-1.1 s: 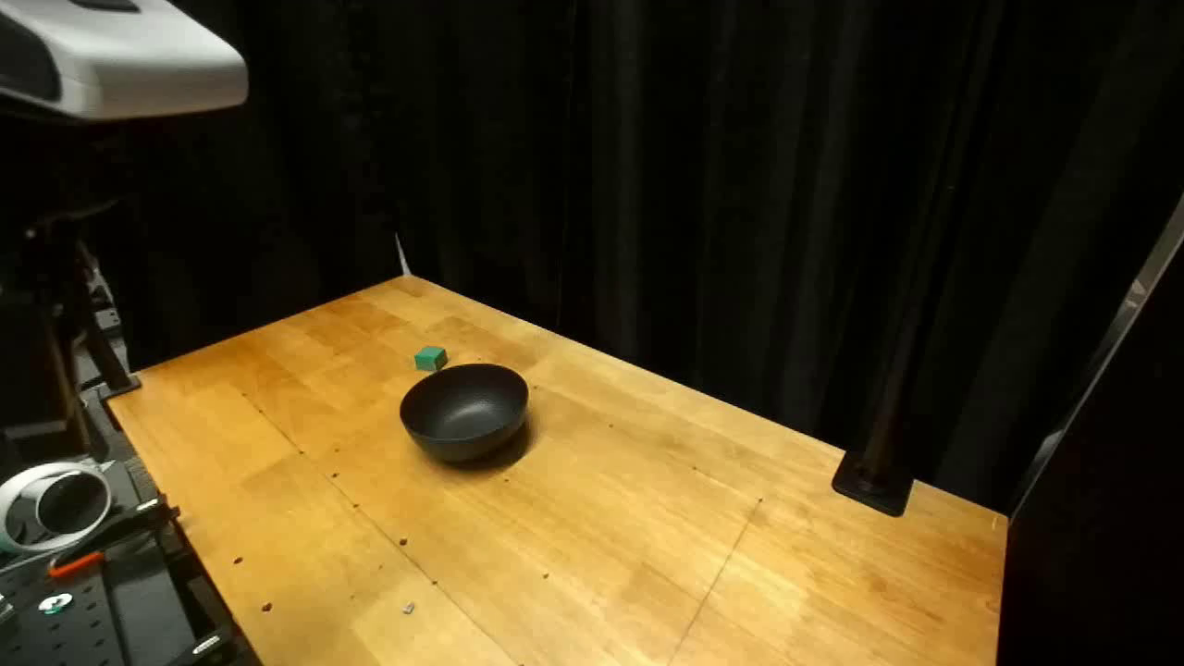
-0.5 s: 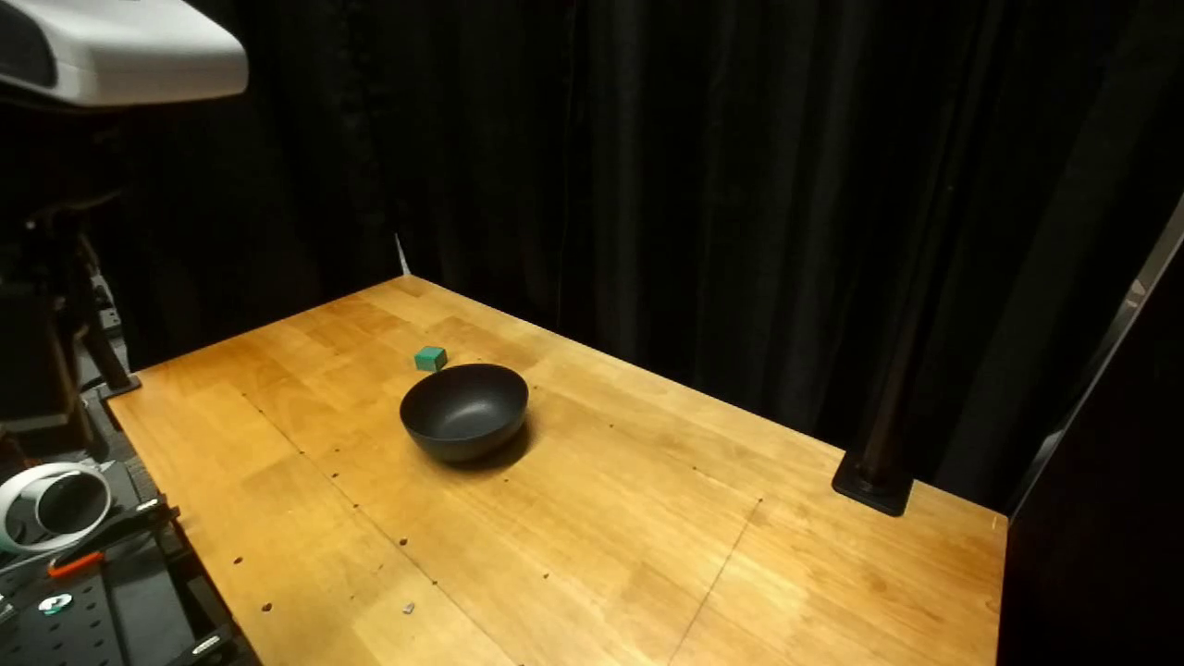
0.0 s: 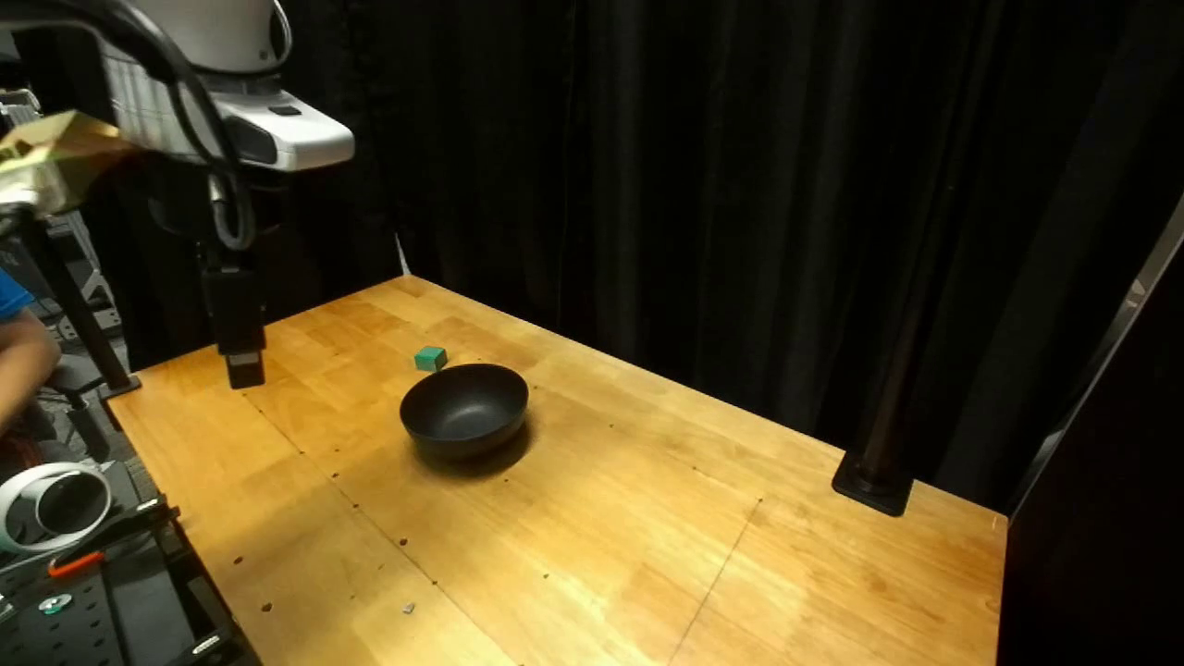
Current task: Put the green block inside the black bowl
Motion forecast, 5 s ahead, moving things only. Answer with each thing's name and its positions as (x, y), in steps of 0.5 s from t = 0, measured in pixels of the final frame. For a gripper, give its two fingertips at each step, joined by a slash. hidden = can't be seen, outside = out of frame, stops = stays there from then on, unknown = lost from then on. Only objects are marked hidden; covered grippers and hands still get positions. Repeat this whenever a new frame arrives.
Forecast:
green block: (431, 359) (431, 359) (431, 359) (431, 359) (431, 359) (431, 359) (431, 359) (432, 359) (445, 353) (451, 345) (450, 334)
robot gripper: (246, 385)/(248, 352) (306, 376)/(291, 343) (346, 381)/(327, 350) (367, 371)/(348, 342) (388, 361)/(368, 335) (411, 355)/(391, 332) (435, 361)/(419, 347) (437, 366)/(428, 355) (450, 360)/(441, 349) (456, 352)/(447, 341) (455, 341)/(447, 331)

